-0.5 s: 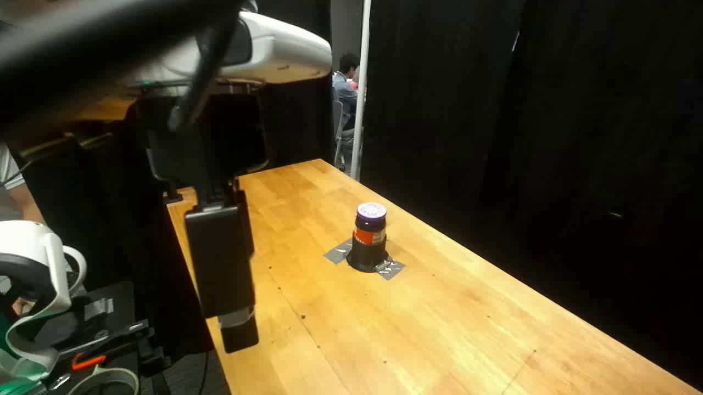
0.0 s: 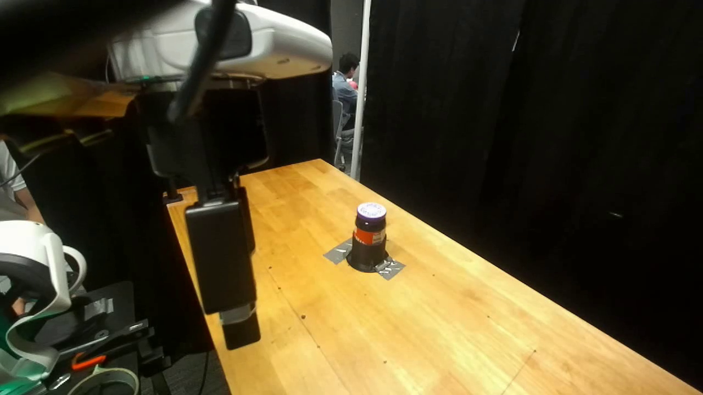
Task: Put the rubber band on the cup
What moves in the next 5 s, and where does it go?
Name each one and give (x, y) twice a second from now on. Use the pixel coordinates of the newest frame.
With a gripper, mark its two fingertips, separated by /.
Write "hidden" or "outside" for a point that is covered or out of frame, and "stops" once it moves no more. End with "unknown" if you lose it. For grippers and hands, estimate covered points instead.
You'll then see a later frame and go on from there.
thin rubber band: (242, 278) (272, 240) (302, 203) (336, 185) (363, 189) (381, 201) (386, 215) (381, 218) (376, 217) (373, 216) (369, 214)
gripper: (246, 340)/(242, 279) (250, 331)/(244, 275) (308, 226)/(286, 205) (349, 194)/(328, 180) (380, 203)/(360, 189) (396, 214)/(378, 200) (399, 229)/(383, 213) (392, 236)/(378, 219) (386, 233)/(374, 217) (382, 229)/(370, 214) (372, 230)/(360, 216)

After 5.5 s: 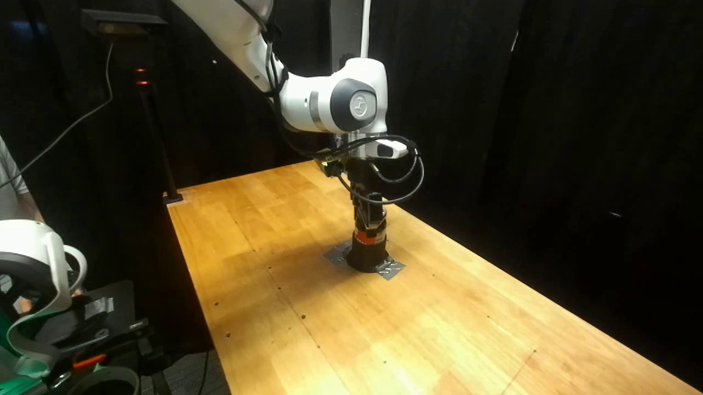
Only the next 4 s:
gripper: (372, 237)/(360, 221) (368, 240)/(356, 222) (352, 261)/(342, 241) (343, 258)/(339, 248) (351, 244)/(349, 242) (343, 240)/(342, 237) (334, 229)/(333, 226) (342, 215)/(341, 213) (355, 205)/(350, 195)

